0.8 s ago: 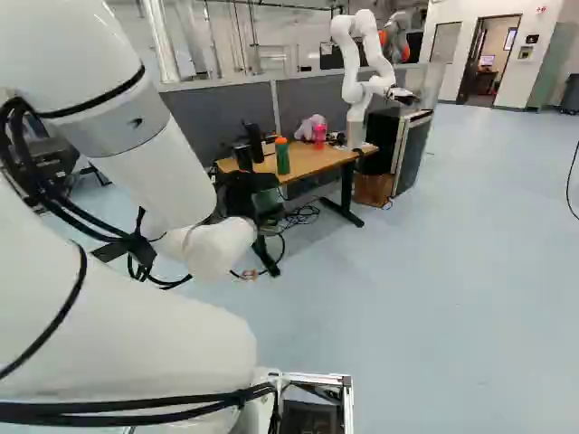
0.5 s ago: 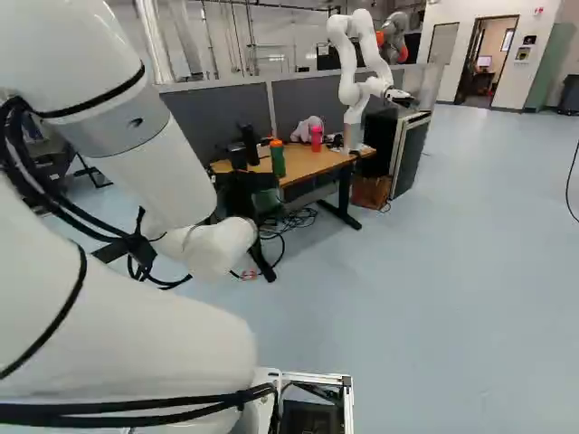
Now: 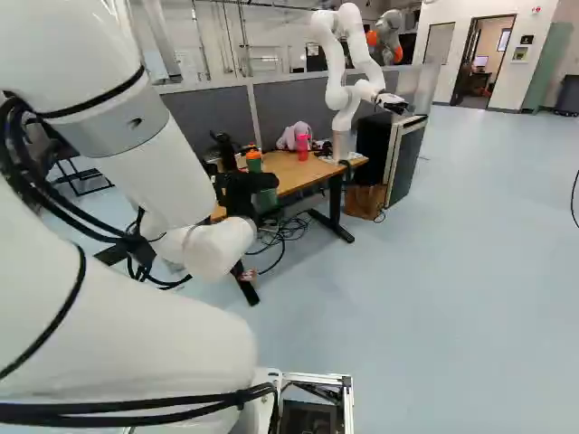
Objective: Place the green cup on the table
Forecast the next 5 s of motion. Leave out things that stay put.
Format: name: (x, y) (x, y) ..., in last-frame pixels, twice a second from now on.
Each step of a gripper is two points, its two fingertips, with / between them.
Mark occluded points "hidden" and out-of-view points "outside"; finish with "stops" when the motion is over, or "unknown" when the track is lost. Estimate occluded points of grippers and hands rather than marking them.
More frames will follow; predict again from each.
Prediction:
green cup: (265, 208) (264, 208) (264, 208) (262, 205) (260, 197) (258, 188) (253, 180) (245, 182) (240, 185) (239, 189) (240, 191)
black robot gripper: (248, 204)/(282, 210) (248, 204)/(282, 210) (248, 204)/(282, 210) (246, 202)/(280, 207) (246, 194)/(277, 198) (245, 185)/(273, 189) (241, 178)/(269, 181) (234, 180)/(261, 184) (229, 184)/(256, 187) (225, 186)/(258, 190) (222, 186)/(264, 190)

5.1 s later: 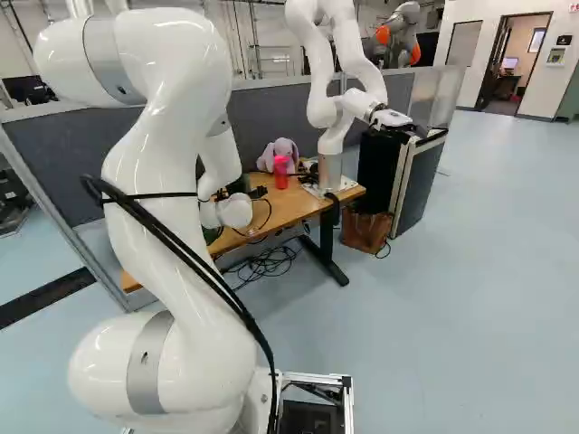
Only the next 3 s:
black robot gripper: (222, 186)/(265, 190) (219, 184)/(262, 187) (220, 187)/(266, 191) (222, 190)/(271, 194) (225, 192)/(276, 197) (228, 194)/(280, 199) (230, 198)/(286, 203)

